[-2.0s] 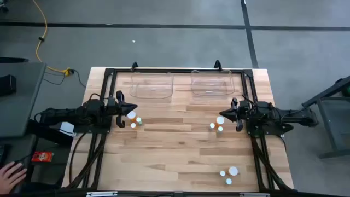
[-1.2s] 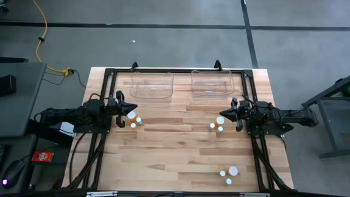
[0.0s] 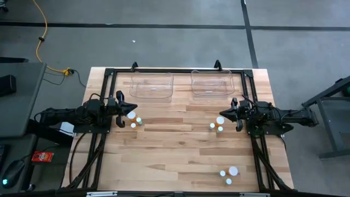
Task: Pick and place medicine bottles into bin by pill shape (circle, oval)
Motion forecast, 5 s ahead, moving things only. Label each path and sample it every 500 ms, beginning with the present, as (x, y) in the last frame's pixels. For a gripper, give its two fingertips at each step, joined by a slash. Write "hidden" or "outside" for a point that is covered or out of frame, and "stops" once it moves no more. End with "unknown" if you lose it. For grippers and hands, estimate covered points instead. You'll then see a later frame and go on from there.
robot's left gripper: (137, 106)/(137, 106) (137, 106)/(137, 106) (137, 106)/(137, 106) (137, 106)/(137, 106) (137, 106)/(137, 106) (137, 106)/(137, 106) (133, 101)/(133, 101) (138, 98)/(137, 109) (134, 117)/(134, 129) (133, 114)/(132, 127) (129, 110)/(130, 122)

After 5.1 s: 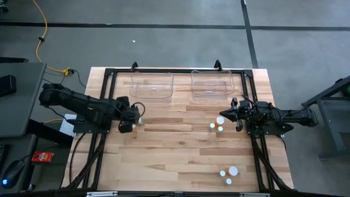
large orange pill bottle with white cap: hidden (132, 117) (132, 117) (133, 117) (133, 117) hidden hidden hidden (170, 118) (171, 116) (162, 95)
robot's left gripper: (129, 109)/(131, 120) (130, 108)/(133, 119) (130, 109)/(134, 120) (130, 109)/(134, 120) (130, 110)/(134, 120) (131, 111)/(133, 118) (129, 106)/(131, 112) (156, 97)/(157, 104) (166, 113)/(166, 120) (167, 112)/(167, 119) (159, 87)/(163, 93)

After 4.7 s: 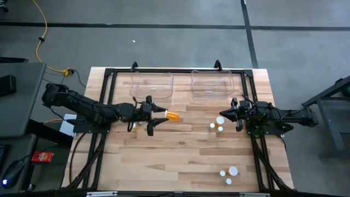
large orange pill bottle with white cap: (172, 115) (155, 81) hidden hidden (146, 87) stops
robot's left gripper: (168, 109)/(169, 116) (147, 77)/(152, 82) (143, 81)/(149, 83) (144, 83)/(149, 85) (142, 83)/(147, 87) (141, 81)/(148, 86) (160, 70)/(166, 76) (159, 100)/(159, 109) (151, 105)/(150, 115) stops
robot's right gripper: (219, 113)/(219, 113) (219, 113)/(219, 113) (219, 113)/(219, 113) (219, 113)/(219, 113) (219, 113)/(219, 113) (219, 113)/(219, 113) (219, 113)/(219, 113) (219, 113)/(219, 113) (219, 113)/(219, 113) (224, 105)/(224, 105) (214, 111)/(215, 105)

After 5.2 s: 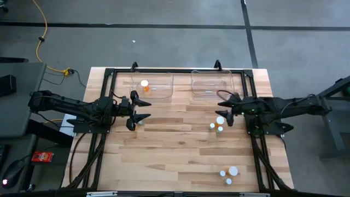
large orange pill bottle: (219, 123) (219, 123) hidden hidden hidden hidden (202, 112) hidden hidden hidden hidden
white bottle cap: (220, 120) (220, 120) hidden hidden hidden hidden (205, 109) hidden hidden hidden hidden
robot's right gripper: (215, 112)/(218, 105) (216, 119)/(221, 113) (217, 121)/(222, 116) (217, 123)/(223, 117) (217, 122)/(223, 117) (214, 119)/(217, 114) (204, 113)/(207, 108) (196, 121)/(199, 115) (196, 122)/(198, 116) stops

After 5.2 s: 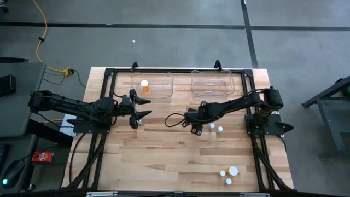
white bottle cap: hidden hidden hidden (198, 106) hidden hidden hidden hidden hidden (191, 104) (179, 107)
robot's left gripper: (151, 102)/(152, 111) (151, 102)/(152, 111) (152, 102)/(152, 111) (151, 102)/(152, 111) (152, 103)/(152, 111) (152, 103)/(152, 111) (152, 103)/(152, 111) (152, 103)/(152, 111) (152, 103)/(152, 111) (152, 104)/(152, 112) (158, 109)/(157, 116)
robot's right gripper: (195, 123)/(199, 114) (194, 122)/(197, 113) (198, 115)/(202, 106) (200, 107)/(208, 103) (201, 107)/(208, 103) (202, 105)/(208, 104) (201, 105)/(207, 104) (205, 105)/(205, 105) (209, 105)/(209, 105) (198, 101)/(198, 101) (178, 104)/(178, 104)

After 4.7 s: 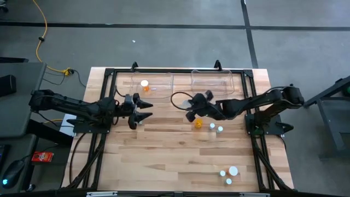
white bottle cap: (186, 104) (174, 109) (173, 115) (171, 113) (170, 111) (170, 111) (170, 111) stops
robot's left gripper: (154, 106)/(153, 114) (163, 108)/(162, 116) (171, 108)/(170, 114) (174, 108)/(171, 114) (175, 110)/(171, 116) (175, 110)/(172, 114) (175, 110)/(172, 114) (175, 111)/(173, 115) (175, 112)/(175, 117) stops
robot's right gripper: (187, 101)/(187, 101) (175, 107)/(175, 107) (174, 110)/(174, 110) (172, 108)/(172, 108) (171, 106)/(171, 106) (171, 107)/(171, 107) (172, 106)/(172, 106) (190, 109)/(192, 101) (209, 115)/(209, 114) (205, 122)/(205, 122) (198, 125)/(198, 125)

